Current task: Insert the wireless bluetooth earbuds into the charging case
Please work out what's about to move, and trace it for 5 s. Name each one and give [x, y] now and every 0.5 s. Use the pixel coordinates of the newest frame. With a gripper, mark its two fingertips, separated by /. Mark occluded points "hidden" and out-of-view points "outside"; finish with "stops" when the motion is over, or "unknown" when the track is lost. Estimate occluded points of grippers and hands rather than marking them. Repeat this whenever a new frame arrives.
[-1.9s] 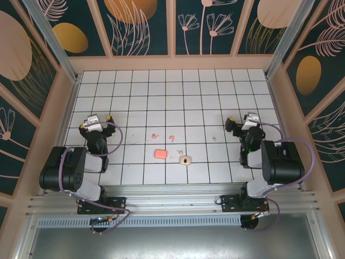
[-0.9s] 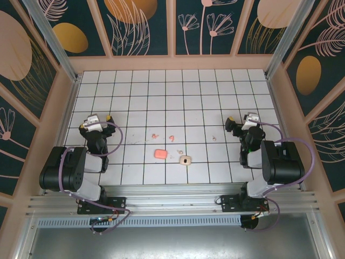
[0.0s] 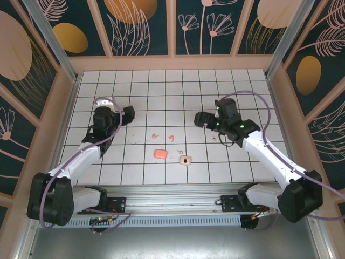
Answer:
cream charging case: [185, 160] [185, 160] [185, 160] [185, 160] [185, 160] [185, 156] hidden [187, 130] [186, 127] [183, 122] [179, 114]
robot's left gripper: [112, 110]/[129, 107] [121, 130]/[136, 126] [121, 135]/[136, 131] [121, 136]/[136, 132] [122, 137]/[136, 133] [123, 135]/[136, 131] [128, 122]/[140, 121] [137, 116]/[148, 118] [141, 113]/[152, 118] [142, 111]/[152, 116] [145, 110]/[154, 116]
robot's right gripper: [198, 118]/[216, 122] [179, 150]/[198, 153] [179, 157]/[195, 160] [179, 160]/[192, 161] [180, 160]/[191, 161] [182, 158]/[192, 160] [182, 142]/[190, 146] [185, 131]/[191, 135] [185, 126]/[191, 131] [183, 119]/[188, 124] [179, 109]/[184, 114]

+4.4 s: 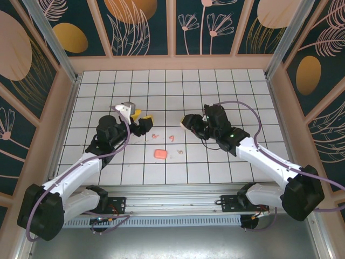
cream charging case: [184, 124] [180, 115] [175, 107] [170, 101] [164, 105] [158, 108] [156, 110] [158, 110] [162, 112] [166, 116] [166, 117]
robot's left gripper: [141, 111]/[152, 116] [144, 110]/[154, 116] [150, 114]/[158, 121] [150, 112]/[157, 121] [151, 109]/[159, 117] [154, 108]/[160, 116] [155, 108]/[159, 112] [158, 109]/[161, 112] [162, 112]/[164, 114] [166, 116]/[166, 119] [166, 117]/[166, 121]
robot's right gripper: [183, 121]/[189, 126] [181, 112]/[186, 117] [174, 101]/[179, 106] [170, 97]/[175, 101] [165, 103]/[169, 106] [157, 107]/[162, 110] [155, 109]/[159, 111] [157, 110]/[164, 113] [175, 103]/[184, 101] [179, 120]/[183, 106] [173, 124]/[174, 112]

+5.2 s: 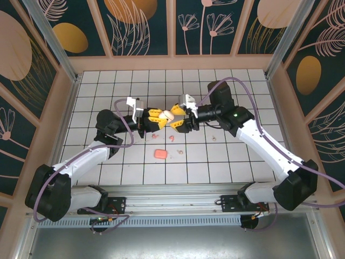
cream charging case: [167, 117] [168, 117] [169, 117] [172, 117] [178, 119] [180, 122] [178, 126] [174, 129] [169, 131] [165, 130] [164, 130]
robot's left gripper: [166, 116]/[166, 119] [167, 117]/[167, 120] [168, 113]/[168, 122] [165, 109]/[170, 123] [163, 116]/[169, 128] [164, 118]/[169, 130] [164, 121]/[169, 133] [163, 120]/[167, 134] [163, 124]/[166, 136] [164, 129]/[165, 137] [165, 130]/[165, 135]
robot's right gripper: [171, 125]/[170, 114] [169, 126]/[169, 118] [170, 123]/[170, 119] [176, 122]/[176, 118] [181, 125]/[183, 122] [184, 126]/[186, 124] [183, 130]/[184, 127] [180, 131]/[181, 127] [174, 134]/[174, 130] [171, 133]/[171, 129] [170, 134]/[170, 130]

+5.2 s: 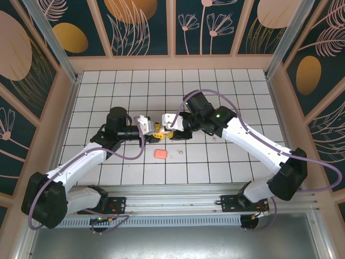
robot's right gripper: [169, 135]/[168, 127] [170, 126]/[171, 117] [172, 122]/[173, 113] [178, 128]/[180, 118] [194, 125]/[199, 122] [211, 131]/[217, 131] [210, 133]/[216, 134] [204, 137]/[209, 137] [205, 141]/[211, 141] [211, 138]/[219, 139] [208, 137]/[215, 139]

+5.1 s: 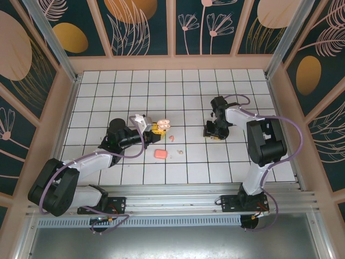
cream charging case: [163, 125] [163, 125] [163, 125] [163, 125] [163, 125] [163, 125] [163, 125] [163, 124] [162, 123] [167, 122] [172, 118]
robot's left gripper: [164, 128]/[165, 131] [164, 128]/[165, 131] [164, 128]/[165, 131] [164, 128]/[165, 131] [163, 128]/[165, 131] [163, 128]/[165, 131] [163, 128]/[165, 131] [163, 128]/[165, 131] [163, 127]/[164, 130] [168, 125]/[169, 128] [174, 123]/[176, 125]
robot's right gripper: [207, 137]/[214, 138] [202, 131]/[209, 132] [208, 138]/[216, 140] [206, 140]/[213, 143] [202, 132]/[209, 134] [207, 130]/[215, 131] [206, 132]/[212, 132] [206, 134]/[211, 133] [206, 133]/[209, 133] [203, 120]/[205, 121] [190, 106]/[192, 106]

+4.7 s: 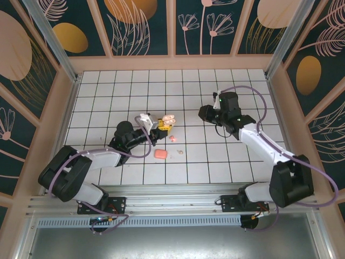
cream charging case: [169, 120] [174, 117] [174, 115] [174, 114] [174, 114] [174, 114] [175, 114] [175, 113] stops
robot's left gripper: [169, 123]/[171, 126] [175, 120]/[177, 123] [175, 118]/[177, 121] [175, 117]/[177, 120] [176, 118]/[177, 121] [176, 117]/[178, 120] [176, 117]/[178, 120] [176, 116]/[178, 119] stops
robot's right gripper: [200, 112]/[202, 113] [186, 105]/[188, 106] [181, 109]/[182, 110] [181, 108]/[182, 109] [181, 108]/[183, 108] [181, 109]/[183, 109] [181, 111]/[183, 111] [178, 115]/[184, 114] [181, 106]/[188, 104] [180, 107]/[184, 107] [181, 107]/[183, 108]

